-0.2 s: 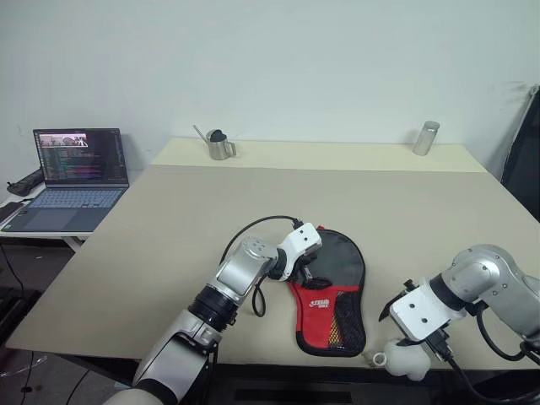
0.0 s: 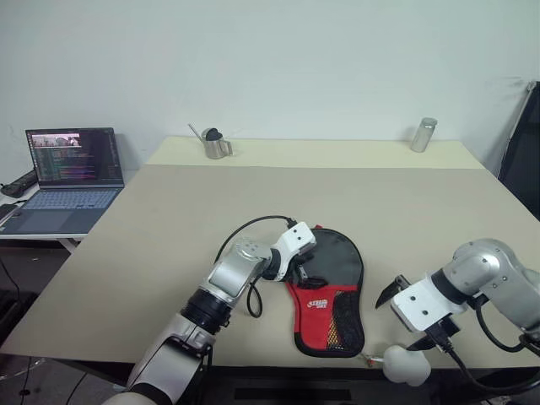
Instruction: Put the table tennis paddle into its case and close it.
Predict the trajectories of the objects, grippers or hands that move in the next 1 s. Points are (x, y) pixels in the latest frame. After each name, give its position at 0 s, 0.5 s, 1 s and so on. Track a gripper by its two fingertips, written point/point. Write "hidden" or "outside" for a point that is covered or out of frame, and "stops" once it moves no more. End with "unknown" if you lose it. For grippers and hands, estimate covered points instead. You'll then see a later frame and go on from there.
left gripper: (326, 279)/(327, 284) (248, 226)/(262, 252) (175, 237)/(192, 268)
right gripper: (375, 308)/(405, 349) (378, 216)/(389, 255) (404, 222)/(413, 262)

